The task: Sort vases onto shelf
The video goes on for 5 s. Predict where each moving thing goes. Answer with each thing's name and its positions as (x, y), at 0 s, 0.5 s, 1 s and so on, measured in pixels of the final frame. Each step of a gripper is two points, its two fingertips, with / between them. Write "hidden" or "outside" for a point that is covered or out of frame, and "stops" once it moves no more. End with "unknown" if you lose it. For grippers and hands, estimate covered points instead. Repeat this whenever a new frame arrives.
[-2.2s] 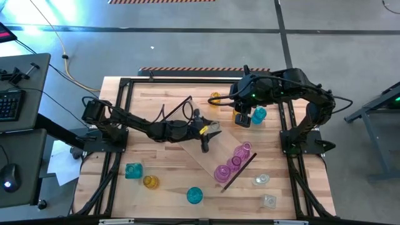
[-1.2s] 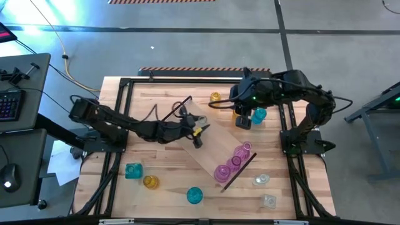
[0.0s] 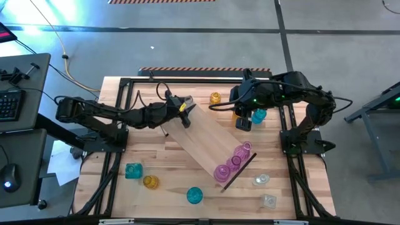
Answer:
robot's left gripper: (191, 99)/(195, 105) (192, 100)/(196, 107) (192, 101)/(197, 109) (193, 102)/(198, 110) (192, 99)/(197, 108) (189, 95)/(195, 105) (179, 107)/(184, 118) (179, 130)/(180, 141) (181, 148)/(181, 161) (182, 146)/(183, 158) (184, 138)/(185, 151)
robot's right gripper: (229, 109)/(230, 104) (229, 109)/(230, 104) (229, 109)/(230, 104) (229, 109)/(230, 104) (229, 109)/(230, 104) (229, 109)/(230, 104) (234, 113)/(234, 108) (257, 138)/(259, 133) (271, 165)/(272, 160) (258, 173)/(260, 168) (263, 180)/(266, 176)

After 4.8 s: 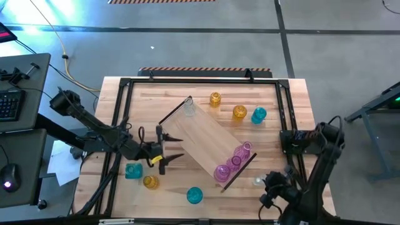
robot's left gripper: (183, 141)/(184, 154) (183, 129)/(186, 141) (185, 133)/(187, 145) (185, 128)/(187, 140) stops
robot's right gripper: (264, 179)/(267, 175) (267, 179)/(270, 176) (277, 180)/(280, 177) (275, 178)/(278, 175) (272, 180)/(275, 177) (271, 178)/(274, 175) (272, 177)/(275, 174) (266, 177)/(273, 170) (263, 177)/(270, 171) (263, 180)/(270, 174) (268, 178)/(269, 177)

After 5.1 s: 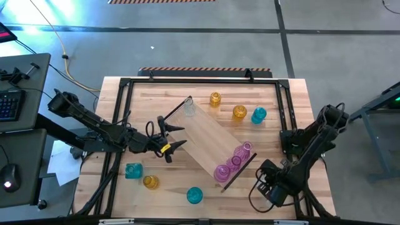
round clear glass vase: (261, 180) (261, 185) (258, 189) (246, 189) (232, 172) (223, 151) (217, 134) (211, 127) (209, 132) (209, 136) (206, 139)
robot's left gripper: (185, 129)/(187, 141) (185, 129)/(187, 141) (185, 129)/(187, 141) (185, 129)/(187, 141) (185, 129)/(187, 141) (185, 129)/(187, 140) (186, 127)/(189, 140) (190, 128)/(192, 141) (195, 134)/(195, 147) (198, 139)/(197, 152) (207, 143)/(205, 155)
robot's right gripper: (269, 178)/(269, 178) (271, 180)/(271, 180) (264, 185)/(265, 185) (252, 186)/(252, 186) (240, 167)/(240, 167) (228, 129)/(228, 129) (222, 113)/(222, 113) (213, 119)/(213, 119) (211, 122)/(211, 122) (208, 127)/(208, 127) (207, 131)/(207, 131)

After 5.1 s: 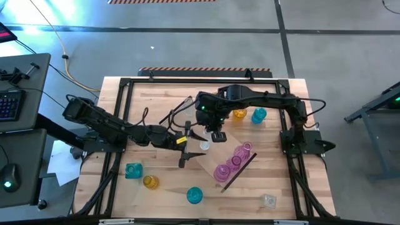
robot's left gripper: (208, 142)/(206, 155) (208, 141)/(206, 153) (208, 143)/(205, 155) (207, 144)/(205, 156) (207, 146)/(204, 157) (207, 146)/(204, 157) (198, 142)/(197, 154) (191, 144)/(190, 157) (191, 143)/(191, 156) (192, 144)/(190, 157) (201, 142)/(200, 155)
robot's right gripper: (206, 131)/(206, 131) (206, 133)/(206, 133) (205, 133)/(205, 133) (206, 133)/(205, 132) (206, 134)/(205, 131) (204, 127)/(203, 123) (210, 127)/(210, 127) (211, 129)/(211, 129) (213, 133)/(213, 133) (207, 132)/(207, 132) (203, 101)/(203, 101)

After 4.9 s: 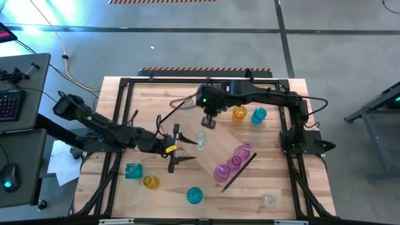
round clear glass vase: (201, 141) (201, 141) (201, 141) (201, 141) (201, 141) (201, 141) (201, 141) (201, 141) (200, 140) (197, 139) (193, 137)
robot's left gripper: (198, 145)/(196, 158) (196, 137)/(200, 148) (184, 114)/(188, 121) (182, 82)/(185, 90) (203, 97)/(207, 104) (197, 129)/(197, 137) (199, 127)/(200, 135) (203, 130)/(203, 138) (200, 130)/(200, 137) (198, 133)/(199, 135) (193, 132)/(194, 132)
robot's right gripper: (205, 110)/(205, 110) (208, 80)/(208, 80) (226, 64)/(226, 64) (254, 62)/(254, 62) (270, 70)/(270, 70) (268, 79)/(268, 79) (268, 83)/(268, 83) (268, 85)/(268, 85) stops

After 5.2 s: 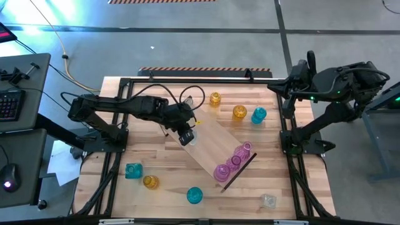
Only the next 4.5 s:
round clear glass vase: (192, 136) (186, 126) (184, 123) (184, 120) stops
robot's left gripper: (190, 129)/(191, 129) (183, 119)/(184, 120) (181, 115)/(182, 116) (180, 112)/(181, 113) (179, 111)/(182, 113) (172, 102)/(177, 105) (172, 99)/(175, 105) (160, 112)/(161, 119) (153, 119)/(153, 127) (152, 123)/(151, 131)
robot's right gripper: (267, 87)/(267, 87) (267, 89)/(267, 89) (267, 92)/(267, 92) (268, 97)/(268, 97) (269, 99)/(269, 99) (269, 99)/(269, 99) (262, 116)/(262, 116) (254, 168)/(254, 168) (262, 213)/(262, 213) outside

